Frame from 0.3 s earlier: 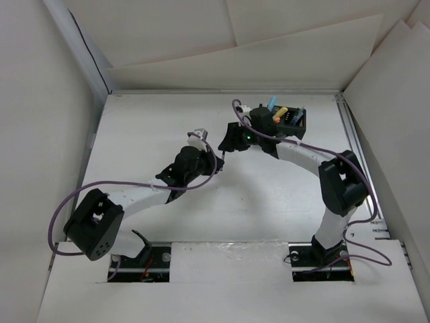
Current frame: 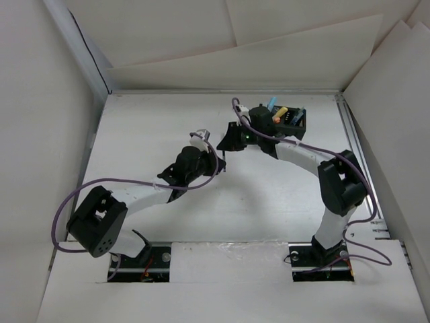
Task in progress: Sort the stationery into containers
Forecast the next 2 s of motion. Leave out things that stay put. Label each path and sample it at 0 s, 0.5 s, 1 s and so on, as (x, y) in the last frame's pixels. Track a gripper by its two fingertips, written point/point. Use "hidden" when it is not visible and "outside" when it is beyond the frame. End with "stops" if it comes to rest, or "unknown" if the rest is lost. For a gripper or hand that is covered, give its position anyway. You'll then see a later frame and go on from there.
thin dark pen: (224, 158) (259, 116) (301, 111) hidden (289, 118)
robot's left gripper: (223, 162)/(226, 162) (214, 158)/(231, 160) (209, 155)/(230, 158) (200, 149)/(221, 151) (193, 148)/(214, 150)
robot's right gripper: (218, 147)/(219, 147) (255, 115)/(256, 115) (313, 94)/(315, 95) (295, 99)/(302, 102) (301, 94)/(318, 107)

